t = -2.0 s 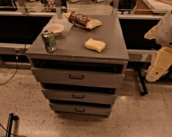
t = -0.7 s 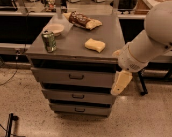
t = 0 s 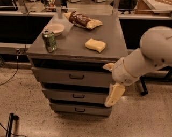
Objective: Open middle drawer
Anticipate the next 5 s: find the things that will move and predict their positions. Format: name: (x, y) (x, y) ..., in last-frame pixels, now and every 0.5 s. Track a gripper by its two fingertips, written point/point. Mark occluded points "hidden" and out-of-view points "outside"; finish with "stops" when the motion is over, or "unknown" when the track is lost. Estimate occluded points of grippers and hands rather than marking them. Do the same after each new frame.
robot gripper: (103, 67)/(107, 106) (97, 73)/(99, 110) (94, 75)/(96, 112) (91, 80)/(91, 114) (87, 87)/(86, 118) (89, 90)/(87, 119) (90, 92)/(87, 120) (90, 93)/(88, 120) (92, 94)/(90, 120) (96, 93)/(94, 118) (97, 92)/(95, 115)

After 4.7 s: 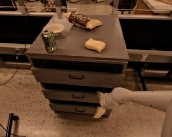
grey drawer with black handle: (79, 95) (79, 95) (79, 95) (79, 96) (78, 98) (78, 100) (78, 101) stops
robot gripper: (97, 92)/(95, 118) (98, 92)/(96, 114) (98, 91)/(96, 110) (98, 93)/(95, 109) (95, 96)/(93, 111) (89, 101)/(89, 115) (81, 107)/(82, 122) (79, 110)/(81, 126) (81, 106)/(83, 123) (84, 103)/(84, 109) (86, 97)/(86, 99)

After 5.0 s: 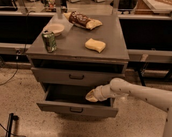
robot gripper: (86, 97)/(86, 99) (86, 98)/(87, 99) (87, 99)/(88, 100) (89, 99)/(90, 101) (90, 98)/(91, 100) (92, 100)/(92, 102) (92, 103)/(93, 104) (92, 104)/(92, 106) (90, 104)/(91, 106) (89, 105)/(89, 106) (88, 103)/(89, 105)

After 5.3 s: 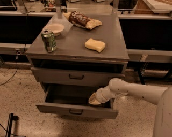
grey drawer with black handle: (77, 102) (77, 102) (77, 103) (77, 105) (77, 106) (77, 106) stops
robot gripper: (89, 101)/(89, 103) (89, 103)/(90, 104) (89, 106)/(90, 107) (88, 109)/(89, 110) (87, 110)/(87, 112) (85, 111)/(86, 113) (80, 112)/(81, 114) (77, 112)/(78, 114) stops

